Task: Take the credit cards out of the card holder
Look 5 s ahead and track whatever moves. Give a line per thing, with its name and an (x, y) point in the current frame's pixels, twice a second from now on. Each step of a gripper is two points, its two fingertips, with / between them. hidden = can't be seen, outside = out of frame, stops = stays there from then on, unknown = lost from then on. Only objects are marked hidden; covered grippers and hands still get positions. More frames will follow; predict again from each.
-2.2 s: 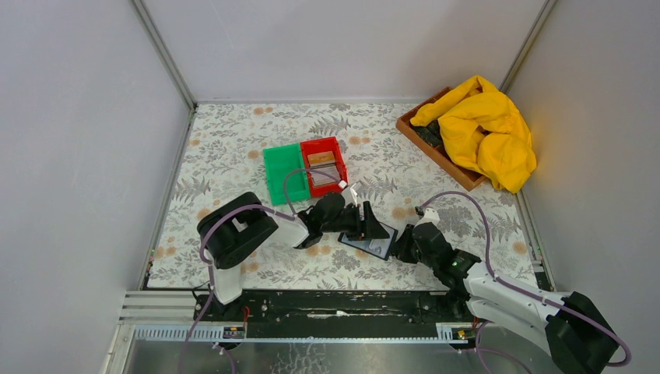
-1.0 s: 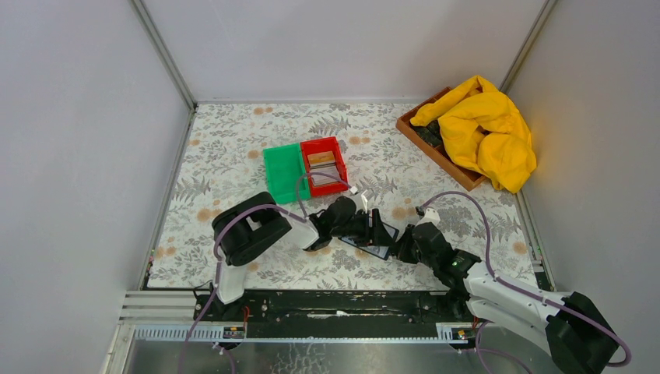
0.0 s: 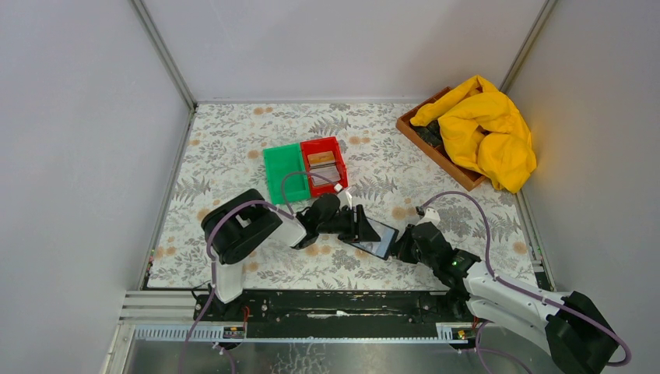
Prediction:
robot's left gripper: (372, 238)/(380, 236) (370, 236)/(375, 234) (366, 234)/(370, 233) (365, 233)/(366, 233) (365, 232)/(365, 232) (362, 231)/(363, 231) (362, 230)/(362, 230) (360, 230)/(360, 230) (351, 224)/(351, 224) (343, 213)/(343, 213) (347, 217)/(347, 217)
robot's right gripper: (392, 248)/(392, 248) (392, 248)/(392, 248) (392, 248)/(392, 248) (392, 248)/(392, 248) (392, 248)/(392, 248) (392, 248)/(392, 248) (392, 248)/(392, 248) (392, 248)/(392, 248) (392, 248)/(392, 248) (390, 245)/(390, 245) (371, 246)/(380, 242)

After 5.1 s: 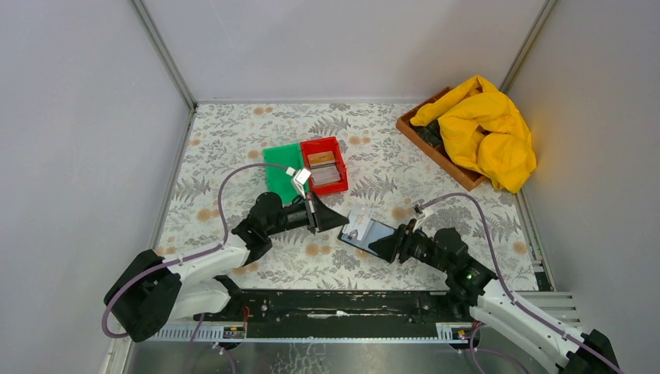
light grey credit card: (358, 224) (361, 225) (361, 228) (361, 234) (359, 251) (359, 254) (359, 251) stops
robot's left gripper: (350, 220)/(350, 220) (353, 222)/(353, 222) (355, 226)/(355, 226) (354, 230)/(356, 231) (356, 234)/(358, 240) (358, 242)/(358, 242) (356, 238)/(356, 238) stops
robot's right gripper: (369, 245)/(377, 241) (366, 238)/(372, 231) (365, 235)/(365, 234) (366, 240)/(366, 240) (363, 259)/(363, 259) stops

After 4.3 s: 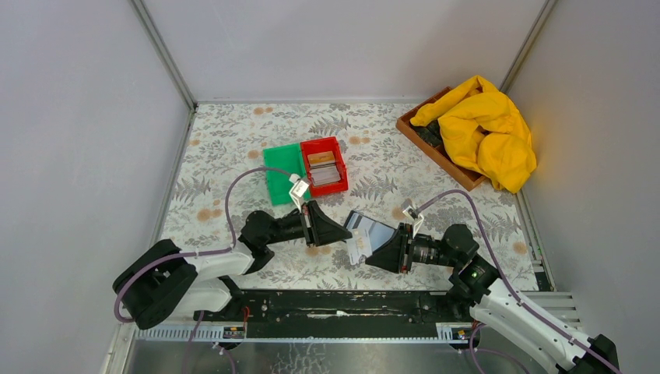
light grey credit card: (359, 246) (359, 246) (357, 246) (354, 245) (351, 245) (349, 238) (356, 210) (366, 212) stops
robot's left gripper: (353, 233)/(353, 233) (353, 235)/(353, 235) (353, 235)/(353, 235) (346, 240)/(346, 240) (339, 246)/(339, 246) (335, 244)/(335, 247) (318, 204)/(332, 203) (301, 183)/(316, 178) (297, 181)/(311, 177) (301, 179)/(307, 178) (303, 180)/(308, 179)
robot's right gripper: (365, 260)/(366, 258) (365, 259)/(365, 257) (367, 258)/(367, 258) (369, 251)/(369, 251) (366, 245)/(366, 245) (363, 234)/(363, 234) (371, 213)/(371, 213) (380, 217)/(380, 217) stops

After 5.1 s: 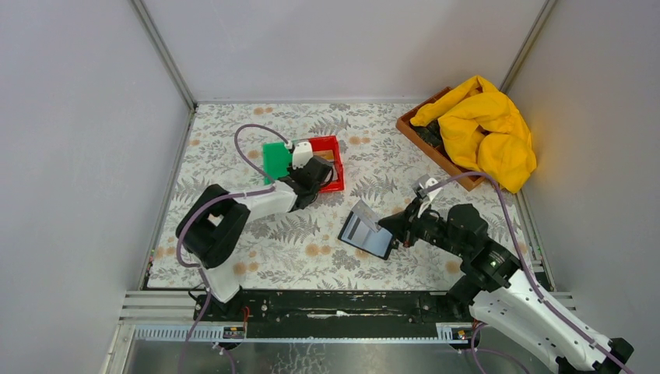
light grey credit card: (366, 215) (352, 203) (338, 192) (326, 185) (323, 186) (325, 191) (325, 192) (325, 194) (326, 194) (326, 194) (322, 189)
red plastic bin: (321, 165) (325, 181) (328, 195) (325, 201) (325, 202) (326, 201) (326, 202) (326, 206) (328, 206) (327, 206) (322, 200)
green plastic bin: (284, 170) (286, 183) (287, 194) (283, 200) (283, 201) (284, 200) (284, 201) (284, 206) (286, 208) (286, 208) (282, 201)
robot's left gripper: (302, 182)/(307, 181) (307, 205)/(313, 204) (307, 214)/(312, 214) (303, 221)/(308, 220) (303, 221)/(309, 220) (304, 220)/(310, 220) (303, 221)/(310, 221) (303, 223)/(317, 222) (310, 225)/(326, 225) (297, 225)/(314, 223) (291, 230)/(309, 228)
robot's right gripper: (379, 220)/(379, 220) (368, 216)/(368, 216) (344, 190)/(344, 190) (330, 181)/(330, 181) (331, 182)/(331, 182) (333, 192)/(337, 188) (340, 194)/(348, 187) (364, 231)/(368, 228) (370, 255)/(370, 255) (346, 234)/(350, 231) (333, 227)/(335, 226)

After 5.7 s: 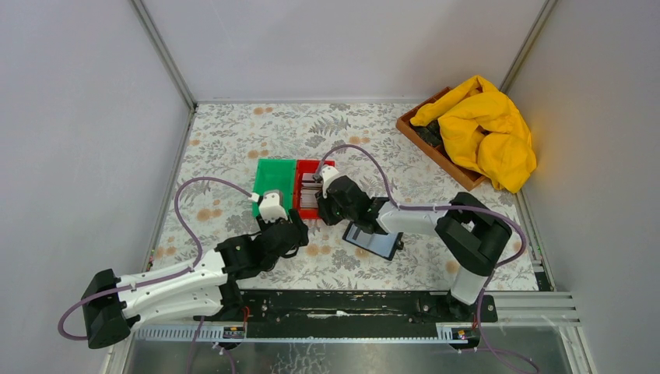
robot's left gripper: (289, 231)/(307, 228) (301, 243)/(320, 243) (320, 248)/(339, 250) (325, 245)/(344, 247) (322, 246)/(341, 248) (320, 245)/(338, 247) (333, 247)/(333, 247) (359, 238)/(359, 238) (364, 242)/(364, 242) (360, 238)/(360, 238) (360, 238)/(360, 238)
robot's right gripper: (319, 213)/(322, 211) (351, 232)/(361, 225) (375, 243)/(375, 243) (379, 262)/(379, 262) (385, 246)/(385, 246) (391, 238)/(391, 238) (371, 228)/(378, 227) (378, 222)/(378, 222) (379, 223)/(379, 223) (374, 228)/(374, 228) (374, 228)/(376, 228)

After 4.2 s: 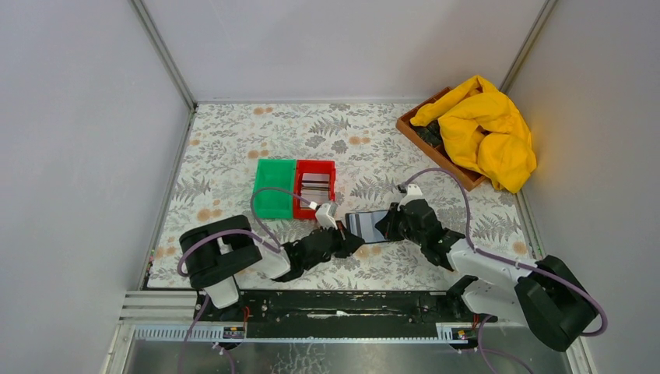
black card holder: (371, 227) (371, 227) (371, 227) (371, 227) (371, 227) (370, 227) (361, 221) (357, 219) (356, 221) (358, 226) (363, 232)
robot's left gripper: (363, 239)/(363, 239) (360, 238)/(360, 238) (359, 238)/(359, 238) (360, 238)/(360, 238) (361, 239)/(361, 239) (359, 241)/(359, 241) (359, 241)/(359, 241) (358, 241)/(358, 241) (358, 242)/(358, 242) (348, 238)/(348, 238) (341, 241)/(341, 241)
robot's right gripper: (377, 224)/(377, 224) (374, 228)/(374, 228) (371, 229)/(379, 229) (369, 229)/(377, 228) (367, 229)/(374, 228) (366, 230)/(374, 229) (357, 230)/(364, 229) (352, 233)/(358, 232) (353, 233)/(353, 233) (361, 232)/(361, 232) (366, 238)/(366, 238)

